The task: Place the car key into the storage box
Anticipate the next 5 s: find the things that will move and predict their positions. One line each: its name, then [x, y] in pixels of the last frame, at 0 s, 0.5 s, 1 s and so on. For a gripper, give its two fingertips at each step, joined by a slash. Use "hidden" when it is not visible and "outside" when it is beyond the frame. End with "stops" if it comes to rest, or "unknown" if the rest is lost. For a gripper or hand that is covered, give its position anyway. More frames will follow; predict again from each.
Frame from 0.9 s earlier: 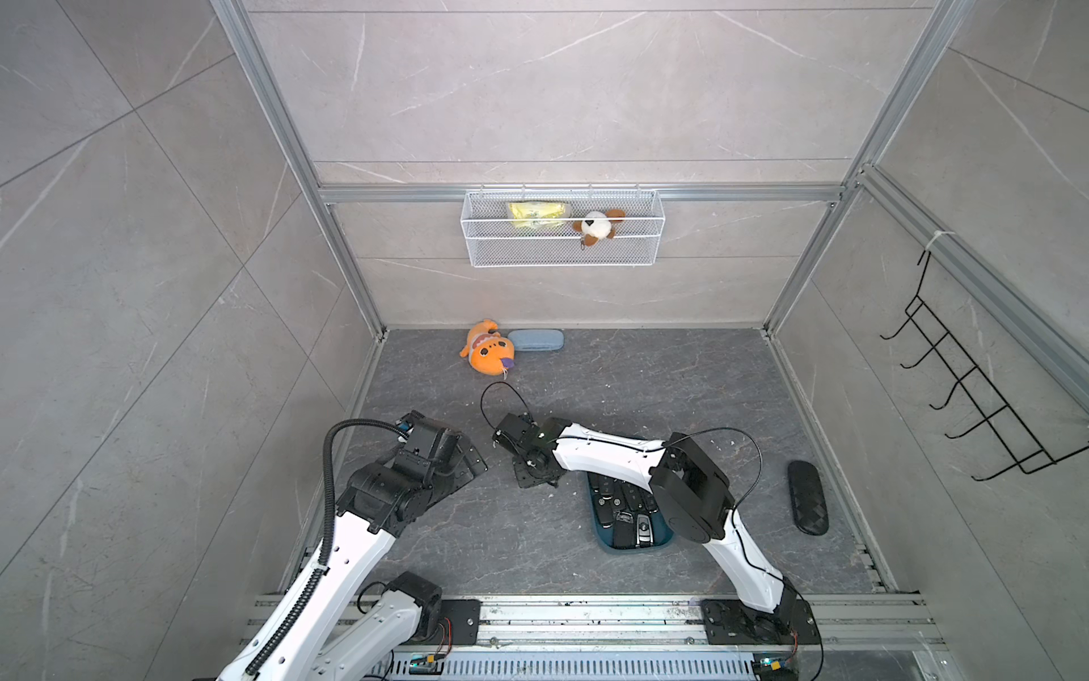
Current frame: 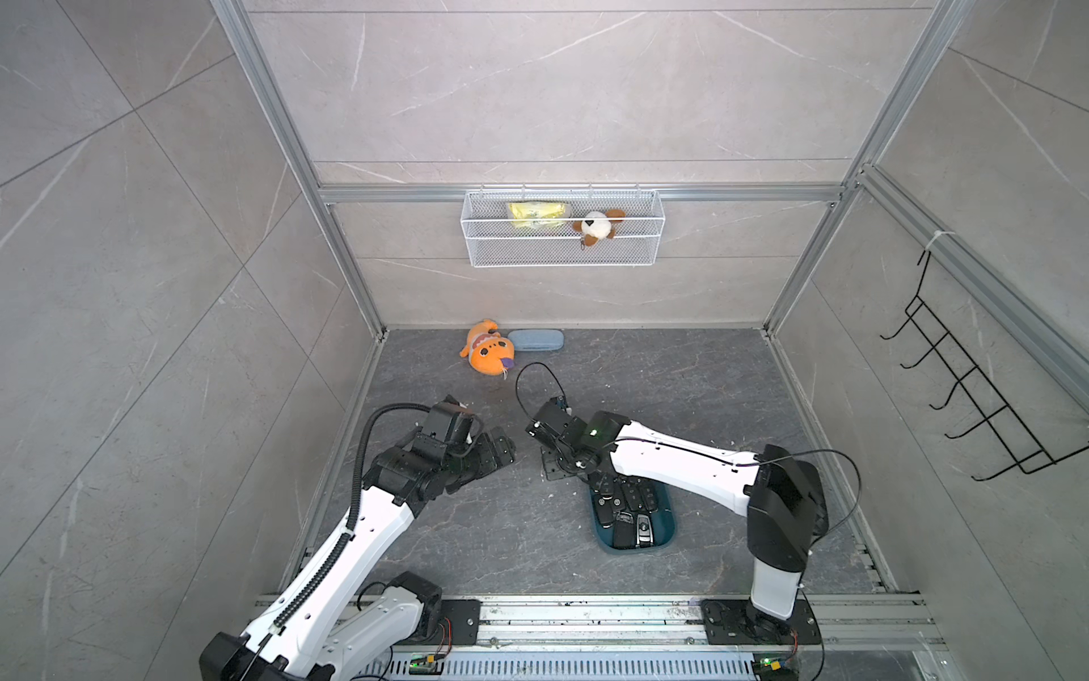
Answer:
robot's left gripper: [475, 467]/[515, 446] [513, 462]/[553, 448] [526, 453]/[567, 441] [528, 452]/[568, 440] [527, 448]/[567, 436] [491, 427]/[535, 415] [401, 442]/[444, 426] [387, 450]/[428, 435] [400, 437]/[442, 426] [409, 431]/[449, 424] [409, 430]/[449, 423]
robot's right gripper: [553, 462]/[571, 459] [602, 483]/[620, 481] [616, 496]/[635, 494] [616, 505]/[637, 503] [609, 498]/[638, 495] [606, 448]/[653, 442] [637, 407]/[685, 399] [687, 406]/[732, 408] [695, 417]/[739, 420] stops

